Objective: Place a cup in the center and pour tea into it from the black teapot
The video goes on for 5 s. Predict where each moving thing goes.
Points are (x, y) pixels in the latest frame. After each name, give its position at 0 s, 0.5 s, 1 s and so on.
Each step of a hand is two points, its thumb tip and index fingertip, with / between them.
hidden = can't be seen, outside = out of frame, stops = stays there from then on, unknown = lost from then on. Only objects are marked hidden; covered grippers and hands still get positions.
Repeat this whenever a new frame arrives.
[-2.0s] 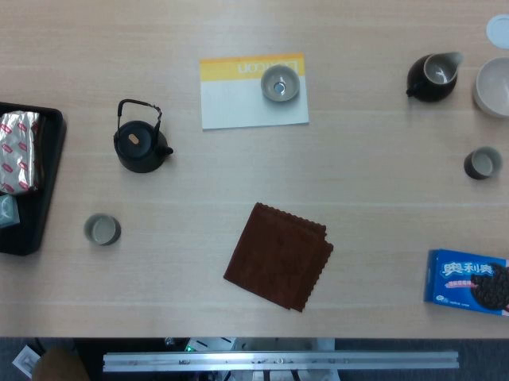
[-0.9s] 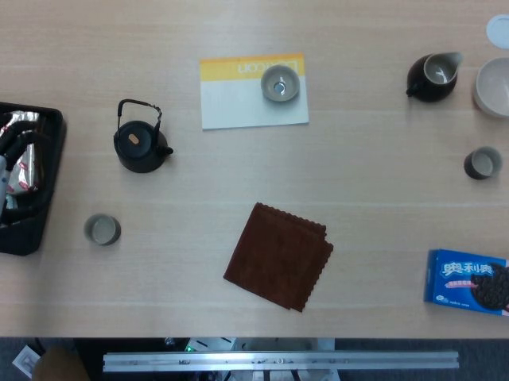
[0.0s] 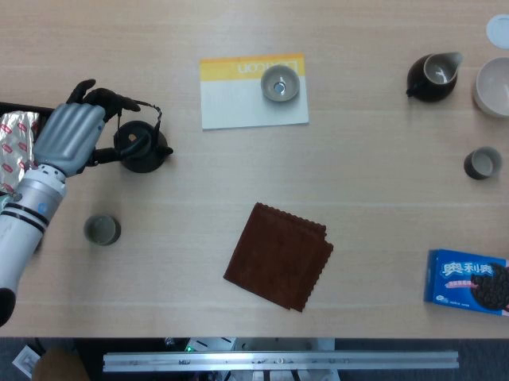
left robot hand: (146, 137)/(139, 110) (153, 119)/(133, 90) (159, 117)/(135, 90) (164, 117)/(138, 101) (162, 117)/(135, 106) (153, 129)/(127, 118) (136, 154)/(113, 132) (150, 177)/(124, 152) (159, 186)/(133, 168) (161, 191)/(136, 175) (161, 194)/(137, 177)

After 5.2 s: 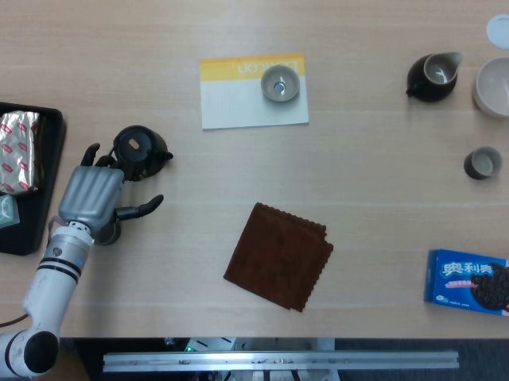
black teapot: (140, 153) (139, 155) (137, 156) (137, 158) (138, 162) (138, 162) (136, 163) (130, 167) (114, 158) (91, 139) (104, 141)
left robot hand: (161, 196)/(137, 177) (163, 203)/(138, 181) (164, 205)/(140, 186) (167, 204)/(140, 193) (171, 199)/(138, 200) (171, 191)/(134, 198) (162, 176)/(128, 187) (152, 162)/(116, 171) (133, 139)/(100, 150) (107, 107)/(82, 125) (105, 102)/(85, 123)

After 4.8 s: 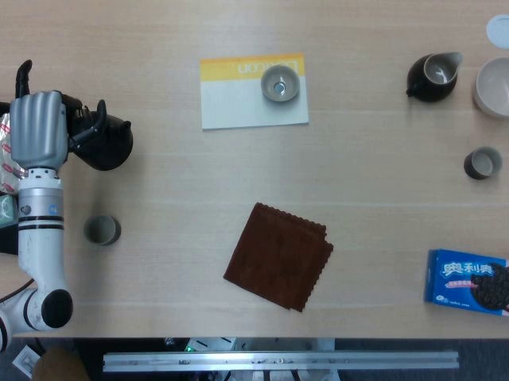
black teapot: (101, 141) (107, 141) (111, 145) (112, 146) (100, 148) (97, 153) (95, 157) (94, 160) (94, 160) (92, 160) (87, 158)
small grey teacup: (483, 163) (483, 163) (483, 163) (483, 163) (483, 163) (483, 163) (483, 163) (483, 163) (483, 163) (482, 164) (449, 162)
left robot hand: (102, 101)/(84, 123) (110, 105)/(88, 124) (115, 113)/(91, 129) (115, 120)/(93, 131) (116, 128)/(96, 137) (118, 133)/(98, 142) (116, 137)/(96, 147) (115, 140)/(96, 149) (114, 141)/(95, 149) (113, 141)/(94, 149) (110, 140)/(90, 147)
right robot hand: outside outside outside (507, 181)/(500, 119) (506, 190)/(491, 129) (506, 196)/(488, 139) (507, 191)/(499, 138) (507, 184)/(494, 137) (498, 181)/(482, 137) (491, 180)/(474, 142) (458, 178)/(441, 141)

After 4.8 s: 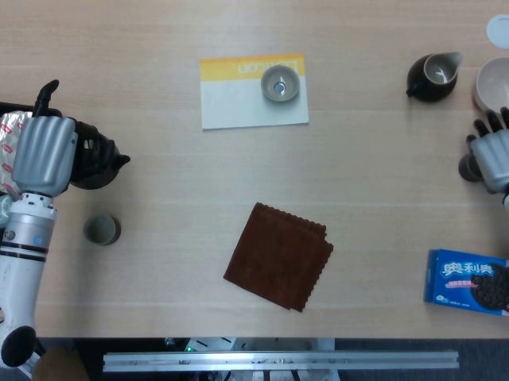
black teapot: (90, 160) (83, 156) (79, 155) (72, 156) (65, 157) (55, 158) (46, 160) (45, 161) (45, 161) (52, 160) (75, 162)
small grey teacup: (477, 165) (406, 158) (332, 167) (290, 173) (262, 175) (245, 176) hidden hidden hidden (235, 176) (235, 176)
left robot hand: (111, 141)/(91, 148) (107, 139)/(87, 144) (104, 138)/(83, 144) (98, 140)/(78, 145) (91, 141)/(71, 146) (81, 141)/(62, 147) (71, 143)/(52, 148) (69, 144)/(51, 149) (69, 144)/(51, 149) (77, 143)/(59, 148) (102, 146)/(84, 150)
right robot hand: (485, 180)/(469, 144) (417, 174)/(399, 136) (345, 181)/(321, 146) (300, 184)/(274, 152) (270, 186)/(242, 156) (251, 187)/(222, 160) (240, 189)/(211, 163) (240, 189)/(211, 163) (241, 189)/(205, 153) (263, 177)/(230, 133) (352, 162)/(319, 104)

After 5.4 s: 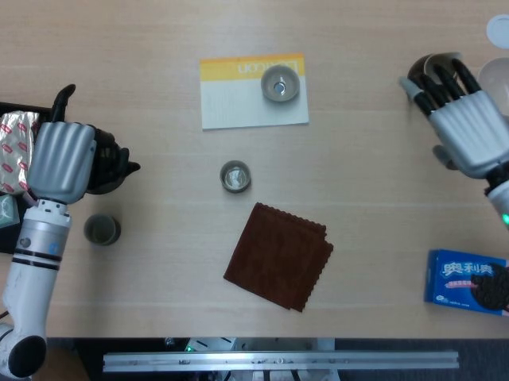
black teapot: (96, 164) (109, 162) (133, 162) (170, 164) (190, 164) (196, 161) (196, 158) (196, 157) stops
left robot hand: (125, 149)/(107, 152) (139, 148)/(122, 152) (165, 149)/(150, 153) (205, 155)/(191, 158) (223, 157)/(211, 161) (232, 158)/(219, 163) stops
right robot hand: (436, 149)/(401, 80) (492, 150)/(478, 74) outside outside outside outside outside outside outside outside outside

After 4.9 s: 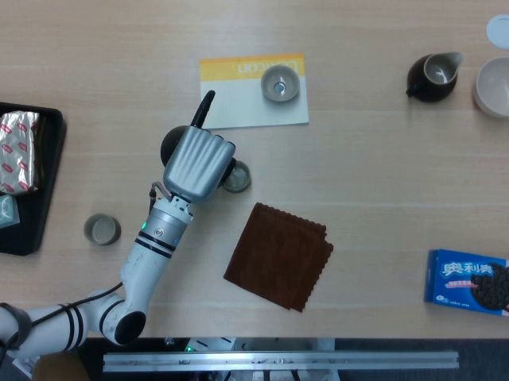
black teapot: (192, 154) (194, 157) (184, 155) (162, 151) (154, 152) stops
left robot hand: (234, 159)/(220, 165) (231, 154)/(220, 159) (215, 144)/(202, 148) (189, 137)/(174, 142) (177, 138)/(164, 143) (173, 139)/(159, 141) (172, 139)/(160, 134) (172, 137)/(167, 126) (147, 148)/(144, 120) (68, 171)/(69, 150) (27, 226)/(29, 183)

